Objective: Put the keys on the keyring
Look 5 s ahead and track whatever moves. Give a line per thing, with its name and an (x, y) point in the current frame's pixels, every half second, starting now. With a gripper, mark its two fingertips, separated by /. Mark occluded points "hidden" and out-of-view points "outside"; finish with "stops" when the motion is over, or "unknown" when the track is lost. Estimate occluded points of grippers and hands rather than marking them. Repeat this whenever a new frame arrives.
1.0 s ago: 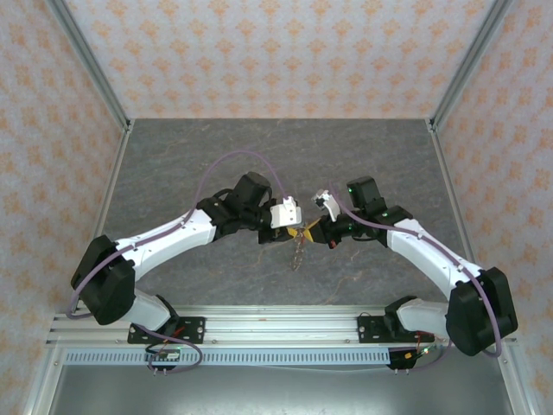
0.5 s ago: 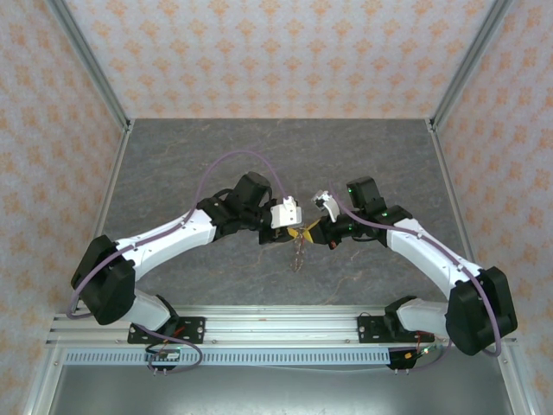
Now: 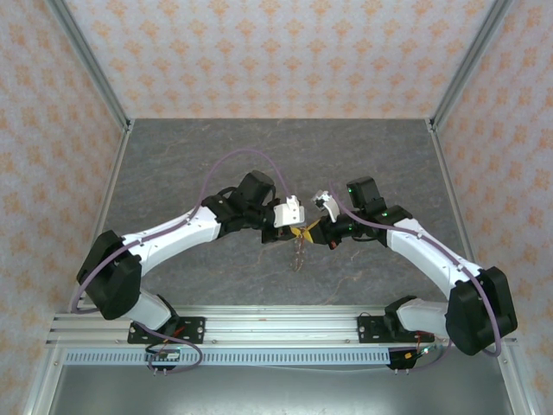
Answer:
metal disc keyring: (299, 249) (301, 248) (303, 246) (305, 246) (308, 245) (306, 243) (306, 239) (297, 227) (294, 223) (292, 220) (291, 219)
key with red tag: hidden hidden hidden hidden hidden (312, 234) (310, 227) (300, 214) hidden hidden hidden
robot's left gripper: (299, 227)/(299, 232) (300, 230)/(300, 230) (301, 228)/(301, 228) (301, 228)/(301, 228) (303, 229)/(303, 229) (303, 228)/(303, 232) (293, 210)/(296, 219) (267, 189)/(275, 199) (249, 177)/(263, 189) (242, 175)/(260, 188) (243, 176)/(262, 188)
robot's right gripper: (305, 234)/(305, 234) (306, 235)/(306, 235) (310, 233)/(310, 233) (311, 232)/(311, 232) (310, 229)/(310, 229) (310, 228)/(310, 228) (310, 220)/(310, 220) (294, 206)/(294, 206) (270, 193)/(270, 193) (283, 196)/(283, 196) (315, 208)/(315, 208)

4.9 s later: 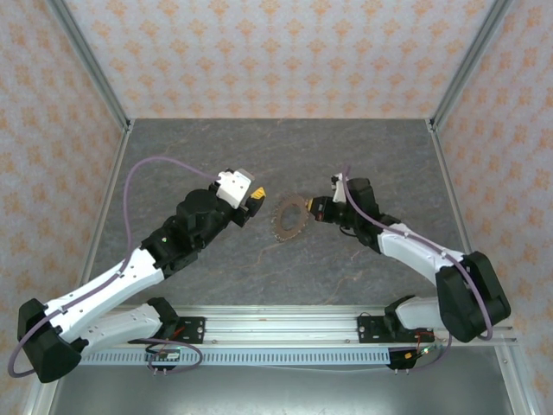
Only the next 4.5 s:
metal disc keyring: (290, 217) (295, 226) (301, 231) stops
robot's left gripper: (242, 175)/(260, 188) (243, 176)/(263, 189) (235, 173)/(259, 186) (222, 173)/(252, 186) (183, 175)/(218, 178) (157, 192)/(191, 189) (170, 190)/(201, 191) stops
robot's right gripper: (310, 204)/(310, 204) (321, 222)/(321, 222) (328, 231)/(328, 231) (353, 209)/(363, 213) (373, 196)/(390, 199) (372, 197)/(390, 198) (373, 185)/(402, 192) stops

